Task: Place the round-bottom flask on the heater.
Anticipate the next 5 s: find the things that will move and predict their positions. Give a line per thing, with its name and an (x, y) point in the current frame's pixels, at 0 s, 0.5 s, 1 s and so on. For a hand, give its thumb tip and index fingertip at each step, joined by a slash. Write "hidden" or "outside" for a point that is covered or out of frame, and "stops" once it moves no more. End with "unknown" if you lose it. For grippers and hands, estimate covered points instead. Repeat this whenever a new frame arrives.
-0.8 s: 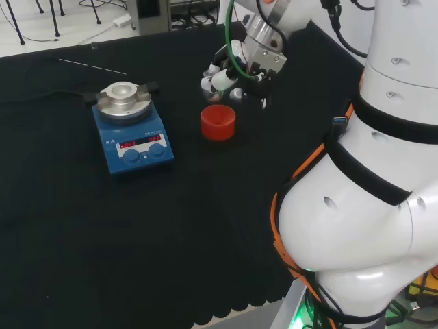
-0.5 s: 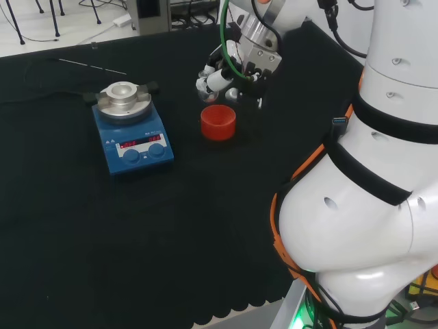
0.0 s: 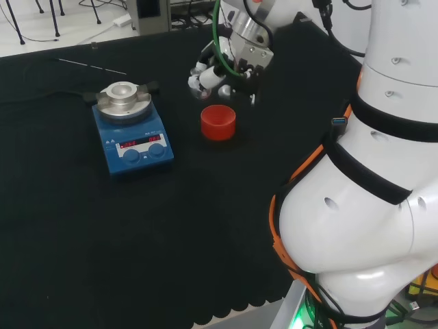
clear glass round-bottom flask: (200, 88) (174, 74) (150, 66) (133, 65) (125, 69) (122, 75) (121, 82) (120, 84) stops
five-fingered robot hand: (192, 83)/(194, 73) (166, 68)/(167, 58) (143, 60)/(143, 50) (125, 59)/(125, 49) (116, 62)/(116, 53) (113, 68)/(113, 58) (112, 75)/(112, 65) (112, 77)/(111, 66) (112, 81)/(112, 70) (114, 83)/(113, 72) (118, 80)/(118, 68)

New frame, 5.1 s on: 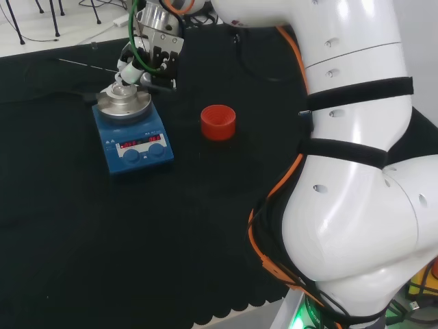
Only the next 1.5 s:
five-fingered robot hand: (118, 80)/(120, 67) (116, 78)/(119, 62) (120, 74)/(123, 56) (123, 72)/(127, 51)

